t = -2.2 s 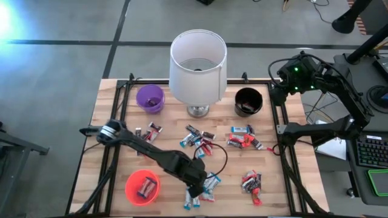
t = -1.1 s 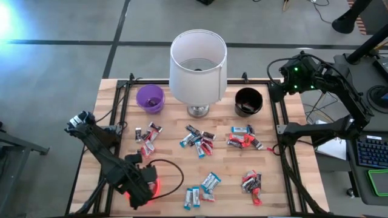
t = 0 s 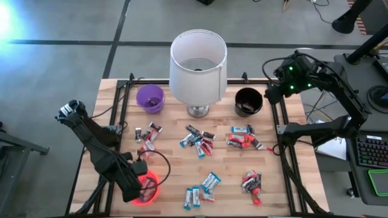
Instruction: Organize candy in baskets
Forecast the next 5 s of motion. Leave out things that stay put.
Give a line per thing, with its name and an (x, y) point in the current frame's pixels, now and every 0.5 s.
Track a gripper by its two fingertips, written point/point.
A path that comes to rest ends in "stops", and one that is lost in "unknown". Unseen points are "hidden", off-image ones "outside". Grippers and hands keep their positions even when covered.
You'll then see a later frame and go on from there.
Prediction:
robot's left gripper: (134, 178)/(135, 184) (136, 160)/(138, 166) (131, 148)/(132, 154) (128, 144)/(129, 150) stops
robot's right gripper: (264, 96)/(269, 94) (257, 105)/(262, 102) (240, 121)/(245, 116) (221, 144)/(225, 137) (210, 153)/(213, 147) (206, 152)/(210, 147) (206, 151)/(211, 146) (206, 152)/(211, 147) (207, 153)/(211, 149) (210, 153)/(212, 151) (212, 152)/(212, 152)

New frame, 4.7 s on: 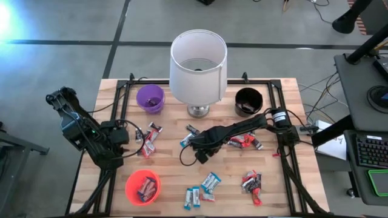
robot's left gripper: (128, 144)/(129, 150) (128, 144)/(129, 150) (128, 144)/(128, 150) (128, 144)/(128, 150) (128, 143)/(129, 149) (128, 143)/(129, 149) (128, 143)/(129, 149) (128, 143)/(129, 149) (128, 143)/(129, 149) (129, 144)/(130, 149) (135, 145)/(136, 150)
robot's right gripper: (211, 152)/(211, 152) (214, 149)/(214, 149) (232, 124)/(232, 124) (245, 103)/(245, 103) (252, 97)/(252, 97) (256, 98)/(256, 98) (259, 95)/(259, 95) (258, 94)/(258, 94) (258, 95)/(260, 94) (258, 96)/(262, 93) (266, 92)/(270, 91)

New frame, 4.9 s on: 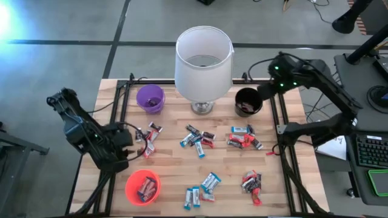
robot's left gripper: (133, 146)/(134, 151) (142, 134)/(144, 140) (162, 126)/(166, 132) (183, 133)/(184, 139) (187, 136)/(192, 139) (193, 148)/(198, 150) (196, 149)/(201, 150) (196, 147)/(201, 147) (196, 149)/(201, 149) (200, 150)/(200, 150) (205, 153)/(205, 153)

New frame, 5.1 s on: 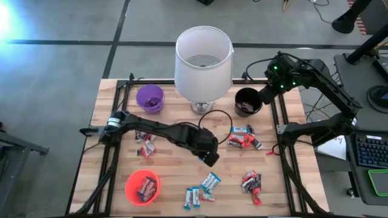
blue candy bar: (202, 152) hidden (174, 153) (151, 169) (145, 186) (145, 182) stops
robot's left gripper: (204, 152)/(205, 152) (187, 147)/(187, 148) (168, 155)/(168, 155) (147, 173)/(147, 173) (142, 191)/(142, 191) (139, 186)/(141, 191) (138, 153)/(140, 157) (138, 128)/(142, 130) (132, 131)/(136, 131) stops

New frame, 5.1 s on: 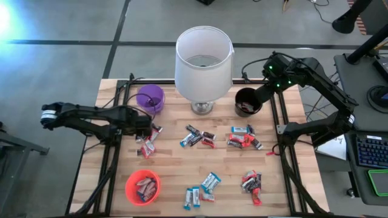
robot's left gripper: (134, 133)/(138, 133) (135, 133)/(139, 134) (134, 133)/(138, 135) (136, 135)/(139, 137) (136, 136)/(139, 137) (137, 136)/(137, 136) (139, 136)/(139, 136) (139, 125)/(139, 125) (140, 101)/(140, 101) (146, 95)/(147, 96) (146, 95)/(148, 98)

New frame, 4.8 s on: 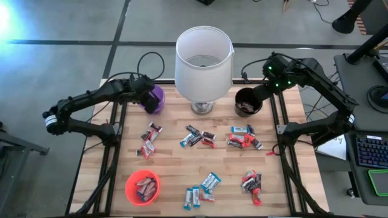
robot's left gripper: (146, 96)/(148, 97) (146, 98)/(147, 100) (140, 97)/(142, 99) (138, 98)/(139, 101) (136, 98)/(138, 100) (136, 98)/(138, 100) (139, 101)/(140, 103) (139, 102)/(140, 104) (139, 102)/(141, 104) (139, 102)/(141, 104) (140, 105)/(142, 107)
robot's right gripper: (261, 94)/(266, 92) (254, 107)/(258, 106) (245, 126)/(247, 123) (237, 156)/(239, 151) (225, 175)/(225, 170) (215, 180)/(214, 175) (212, 179)/(210, 174) (212, 179)/(209, 175) (212, 179)/(210, 175) (213, 176)/(211, 174) (208, 173)/(208, 173)

